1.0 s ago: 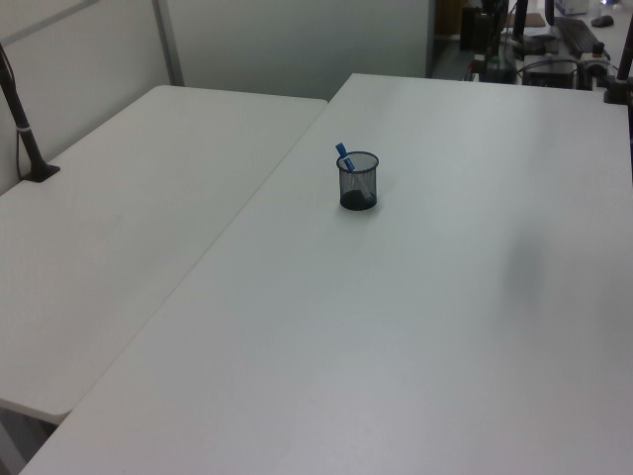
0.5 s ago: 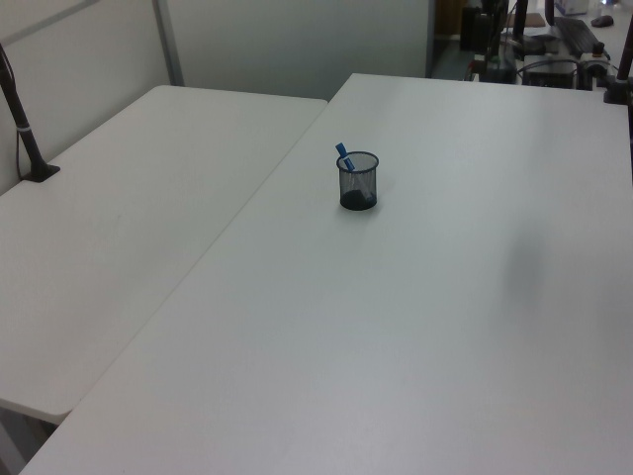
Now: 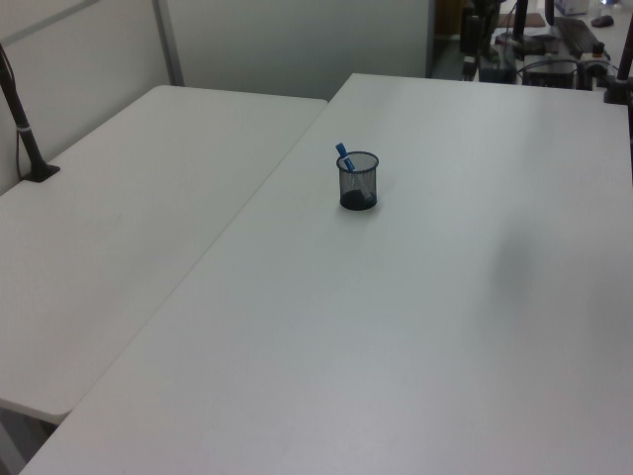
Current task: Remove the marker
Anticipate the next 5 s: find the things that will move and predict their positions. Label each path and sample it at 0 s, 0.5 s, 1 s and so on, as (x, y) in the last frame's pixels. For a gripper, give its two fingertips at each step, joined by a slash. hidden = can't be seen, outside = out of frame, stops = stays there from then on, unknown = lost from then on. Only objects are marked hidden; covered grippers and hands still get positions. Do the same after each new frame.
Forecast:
blue and white marker: (355, 171) (355, 171) (355, 171) (355, 171) (354, 171) (354, 171) (349, 150) (358, 108) (362, 155) (379, 219) (378, 250)
gripper: (480, 55)/(467, 74) (419, 74)/(402, 90) (370, 105)/(350, 119) (351, 130)/(335, 144) (346, 146)/(335, 158) (340, 149)/(335, 153) (333, 125)/(329, 128) (341, 72)/(336, 75) (341, 129)/(337, 133) (352, 196)/(348, 201) (354, 217)/(347, 228)

